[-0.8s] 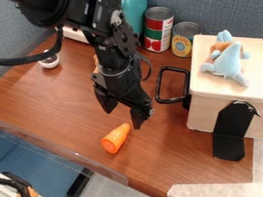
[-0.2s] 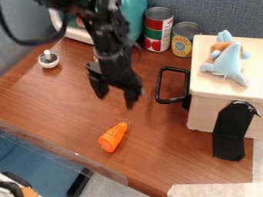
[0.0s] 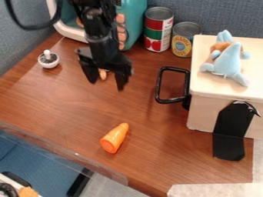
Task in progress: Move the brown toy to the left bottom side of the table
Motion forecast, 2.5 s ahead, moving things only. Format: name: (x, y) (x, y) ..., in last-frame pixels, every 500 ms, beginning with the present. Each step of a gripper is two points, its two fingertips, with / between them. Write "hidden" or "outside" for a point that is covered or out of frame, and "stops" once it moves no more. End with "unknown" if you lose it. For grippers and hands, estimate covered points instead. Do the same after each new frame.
brown plush toy: (105, 61) (105, 61) (105, 59) (101, 64) (76, 64) (44, 98)
black robot gripper: (93, 83)/(120, 91) (81, 59)/(106, 63) (91, 61)/(113, 67) (94, 72)/(108, 74) (69, 73)/(85, 75) (38, 106)/(56, 108)

